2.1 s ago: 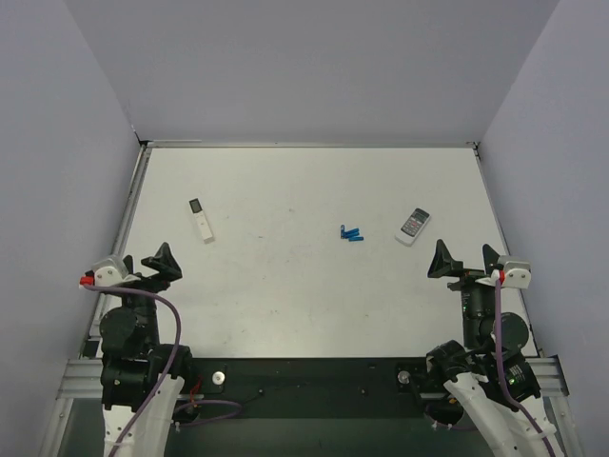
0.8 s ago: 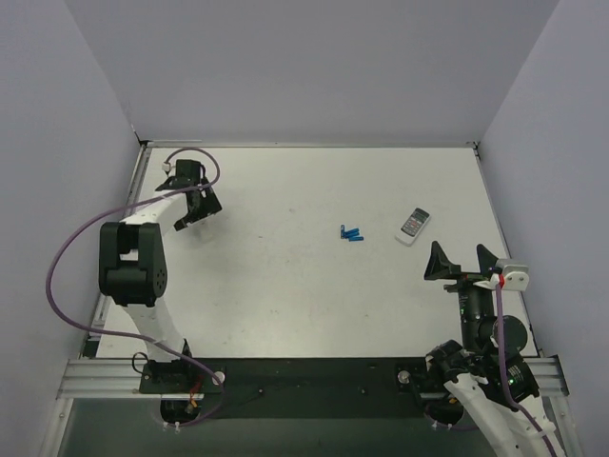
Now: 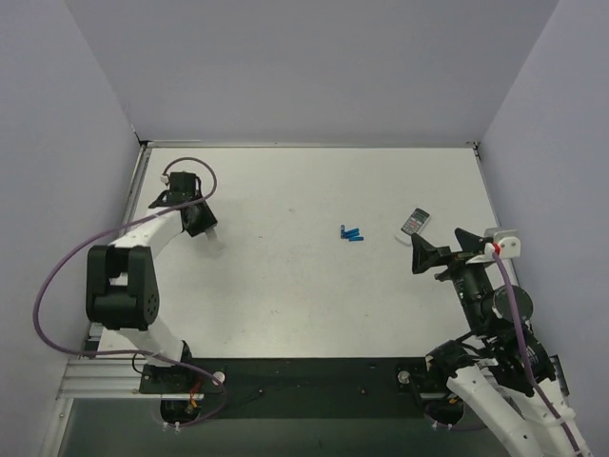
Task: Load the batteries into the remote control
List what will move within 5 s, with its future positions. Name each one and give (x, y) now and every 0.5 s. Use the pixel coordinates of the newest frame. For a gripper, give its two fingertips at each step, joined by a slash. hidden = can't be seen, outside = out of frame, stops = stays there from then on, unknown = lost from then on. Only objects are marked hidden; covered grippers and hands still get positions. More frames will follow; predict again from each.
long white remote control: (204, 220) (235, 225) (260, 232) (268, 232) (273, 239) (274, 242) (275, 244) (275, 247) stops
robot's left gripper: (205, 228)/(214, 223) (235, 225)/(241, 222) (274, 239)/(276, 238) (276, 232)/(276, 233) (263, 232)/(265, 236) (268, 233)/(270, 237) (271, 236)/(272, 238) (272, 238)/(272, 240) (269, 243)/(269, 246) stops
robot's right gripper: (412, 232)/(454, 227) (338, 245)/(364, 235) (287, 252)/(298, 245) (278, 257)/(280, 254) (283, 264)/(283, 261) (285, 266)/(285, 263) (285, 268)/(286, 265) (286, 274)/(289, 266) (281, 257)/(285, 249) (276, 251)/(278, 247) (277, 250)/(278, 246)

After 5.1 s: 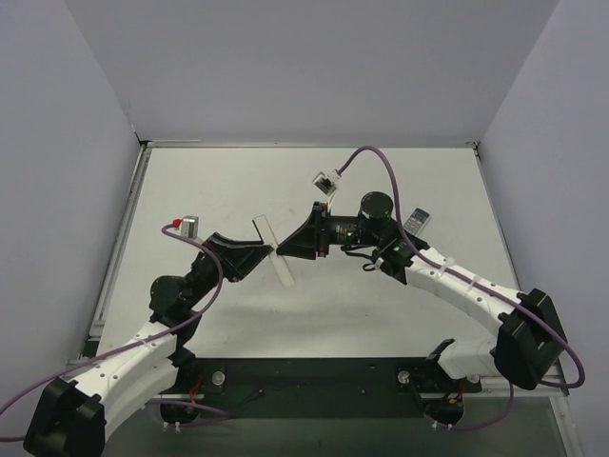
long white remote control: (274, 251) (270, 247) (256, 235) (260, 252) (263, 252) (265, 252) (283, 252) (282, 292) (284, 298) stops
white battery cover: (278, 250) (292, 273) (349, 361) (341, 358) stops
robot's left gripper: (269, 241)/(269, 244) (261, 232)/(262, 235) (250, 225)/(250, 228) (255, 247)/(258, 247) (258, 246)/(260, 246) (260, 246)/(261, 247) (221, 232)/(236, 232) (161, 252)/(190, 246) (144, 258)/(174, 248) stops
robot's right gripper: (277, 251)/(279, 247) (284, 261)/(285, 258) (288, 271)/(288, 270) (296, 268)/(306, 261) (277, 270)/(286, 261) (270, 275)/(271, 273) (291, 274)/(296, 269) (301, 303)/(303, 293) (301, 304)/(301, 295) (303, 304)/(304, 277) (332, 230)/(353, 221)

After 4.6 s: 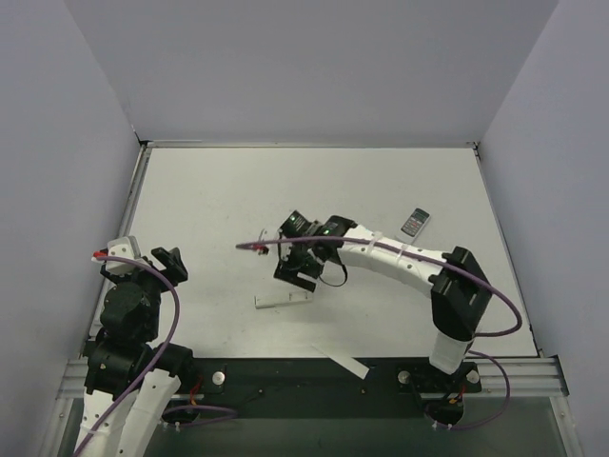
blue battery: hidden (343, 231) (343, 231) (341, 232) (329, 248) (323, 264) hidden hidden (321, 273) hidden hidden
robot's left gripper: (145, 256)/(175, 247) (145, 256)/(175, 247) (148, 256)/(178, 248) (150, 256)/(179, 248) (168, 252)/(197, 248) (184, 252)/(212, 251) (187, 252)/(214, 252) (193, 255)/(219, 253) (228, 289)/(250, 285) (231, 300)/(252, 293) (229, 300)/(246, 292)
robot's right gripper: (304, 284)/(312, 258) (339, 227)/(359, 222) (339, 222)/(347, 221) (338, 228)/(343, 228) (326, 239)/(329, 238) (317, 263)/(320, 261) (327, 275)/(333, 269) (328, 275)/(334, 270) (329, 273)/(331, 271) (314, 287)/(315, 284) (312, 290)/(312, 287)

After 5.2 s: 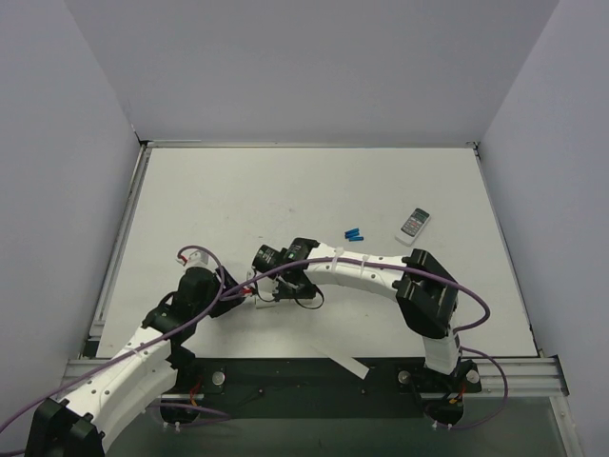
robot's left gripper: (231, 299)/(247, 291) (234, 298)/(248, 291) (236, 296)/(249, 289) (236, 298)/(249, 290) (236, 298)/(250, 290) (237, 299)/(251, 291) (240, 301)/(254, 294) (243, 301)/(256, 293) (245, 300)/(257, 294) stops

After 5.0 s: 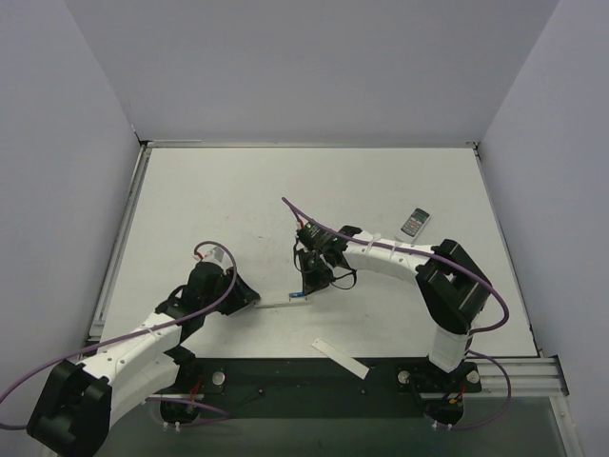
robot's left gripper: (249, 300)/(258, 295) (253, 300)/(258, 297) (253, 300)/(258, 298) (253, 299)/(257, 297) (253, 296)/(258, 293) (244, 288)/(251, 284) (198, 260)/(218, 255) (171, 263)/(199, 259) (163, 261)/(191, 255) (166, 259)/(193, 253) (168, 258)/(195, 252)
robot's right gripper: (304, 292)/(308, 292) (304, 294)/(307, 294) (304, 294)/(306, 294) (301, 296)/(306, 293) (289, 303)/(320, 286) (320, 239)/(354, 232) (348, 238)/(371, 238) (345, 233)/(367, 232) (342, 236)/(361, 233) (344, 237)/(356, 234) (336, 240)/(349, 238)

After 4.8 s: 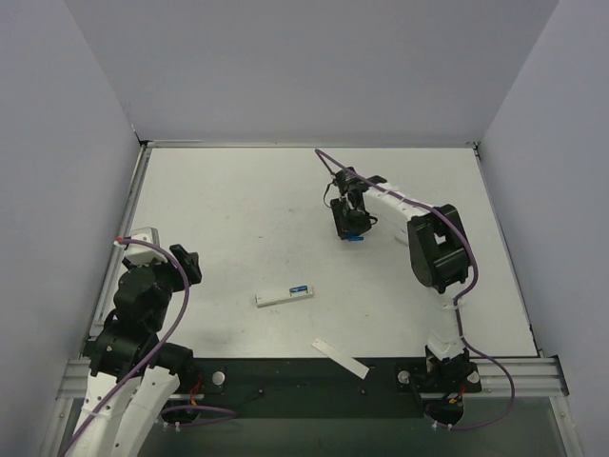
blue battery: (352, 234) hidden hidden (301, 291) stops
robot's left gripper: (167, 258)/(195, 253) (168, 258)/(195, 252) (167, 258)/(195, 253) (168, 259)/(195, 253) (168, 259)/(195, 253) (168, 259)/(195, 253) (167, 259)/(194, 254) (202, 269)/(225, 264) (247, 298)/(264, 292) (253, 301)/(266, 296) (257, 301)/(264, 298)
robot's right gripper: (343, 237)/(355, 235) (308, 264)/(322, 261) (294, 288)/(308, 285) (293, 295)/(306, 292) (291, 296)/(305, 293) (289, 294)/(305, 291) (290, 294)/(308, 291) (289, 286)/(301, 281) (290, 292)/(299, 288) (290, 292)/(298, 288) (292, 296)/(299, 293)

